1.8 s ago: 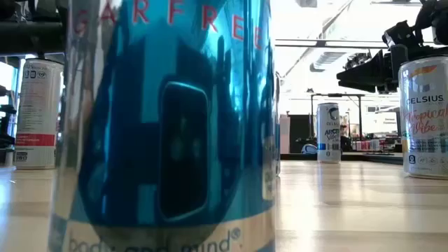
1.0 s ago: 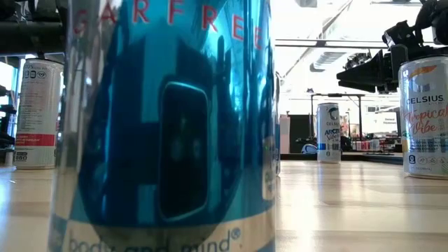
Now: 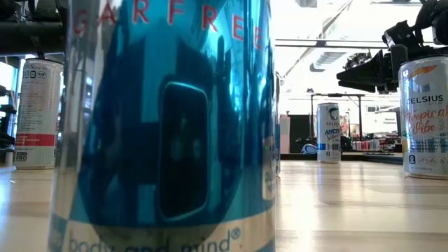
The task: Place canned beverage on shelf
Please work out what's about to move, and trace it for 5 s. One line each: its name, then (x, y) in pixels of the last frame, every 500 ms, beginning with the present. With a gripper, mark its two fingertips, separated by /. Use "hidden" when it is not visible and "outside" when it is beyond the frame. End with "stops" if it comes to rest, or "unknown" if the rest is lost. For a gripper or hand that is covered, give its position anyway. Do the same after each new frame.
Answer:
robot's right gripper: (337, 78)/(337, 83) (337, 78)/(337, 83) (337, 78)/(337, 83) (337, 78)/(337, 83) (337, 78)/(337, 83) (337, 78)/(337, 83) (337, 78)/(337, 83) (335, 67)/(338, 87) (336, 54)/(342, 82) (336, 48)/(348, 72) (314, 77)/(338, 86)

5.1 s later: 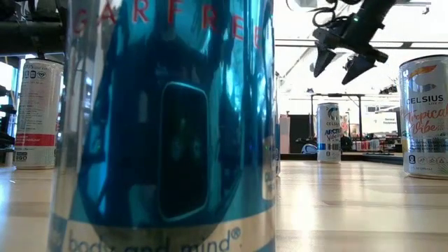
white and blue Celsius Arctic Vibe can: (329, 133) (329, 133) (329, 133) (330, 133) (334, 130) (320, 112) hidden hidden hidden hidden hidden
robot's right gripper: (315, 76)/(339, 83) (317, 93)/(341, 94) (315, 109)/(338, 111) (314, 114)/(336, 115) (318, 114)/(331, 115) (308, 90)/(321, 93) (268, 14)/(280, 27) (227, 15)/(238, 28) (230, 24)/(242, 36) (242, 27)/(254, 37) (210, 66)/(223, 74)

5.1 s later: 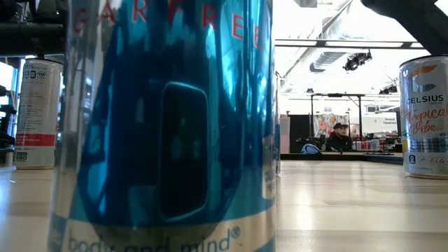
robot's right gripper: (201, 74)/(214, 82) (194, 93)/(206, 98) (194, 93)/(208, 98) (192, 100)/(205, 107) (193, 101)/(206, 107) (200, 90)/(215, 98) (247, 65)/(258, 77) (328, 72)/(336, 73) (361, 78)/(378, 81) (397, 57)/(410, 71) (423, 66)/(439, 80)

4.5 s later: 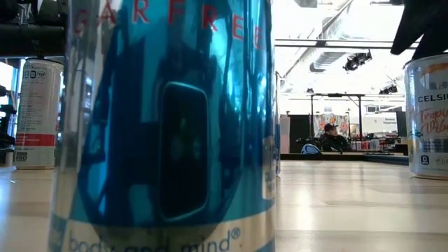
white and orange Celsius Tropical Vibe can: (435, 117) (436, 116) (438, 114) (401, 107) (338, 95) (276, 85) hidden hidden hidden hidden hidden
robot's right gripper: (397, 57)/(410, 71) (423, 66)/(439, 80) (424, 82)/(439, 91) (384, 76)/(395, 81) (319, 67)/(333, 67) (251, 63)/(266, 67) (228, 83)/(242, 88) (225, 93)/(240, 98) (225, 93)/(240, 99) (224, 92)/(245, 100) (249, 57)/(269, 70)

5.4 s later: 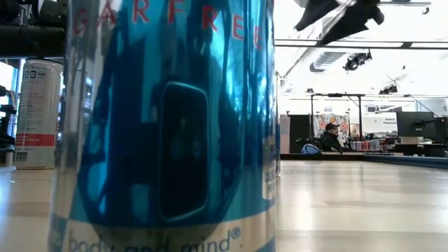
robot's left gripper: (113, 39)/(116, 12) (113, 39)/(116, 12) (113, 39)/(116, 12) (113, 39)/(116, 12) (113, 39)/(116, 12) (113, 39)/(116, 12) (113, 39)/(116, 12) (113, 39)/(116, 12) (113, 39)/(116, 12) (112, 36)/(114, 7) (115, 25)/outside
robot's right gripper: (300, 31)/(321, 43) (345, 42)/(360, 57) (344, 81)/(361, 97) (316, 66)/(324, 82) (318, 41)/(312, 56) (341, 45)/(333, 63) (344, 57)/(336, 73) (342, 60)/(334, 76) stops

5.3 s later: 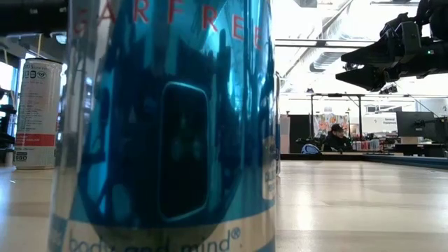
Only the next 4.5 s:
white can with red stripe: (38, 114) (38, 114) (38, 114) (38, 114) (38, 114) (38, 114) (38, 114) (37, 114) (38, 111) (45, 98)
robot's left gripper: (127, 12)/outside (129, 34)/(146, 13) (134, 9)/outside (92, 26)/(104, 2) (62, 30)/(72, 18) (34, 40)/(49, 30) (34, 54)/(49, 44) (44, 58)/(58, 52) (27, 65)/(34, 61) (57, 48)/(46, 34)

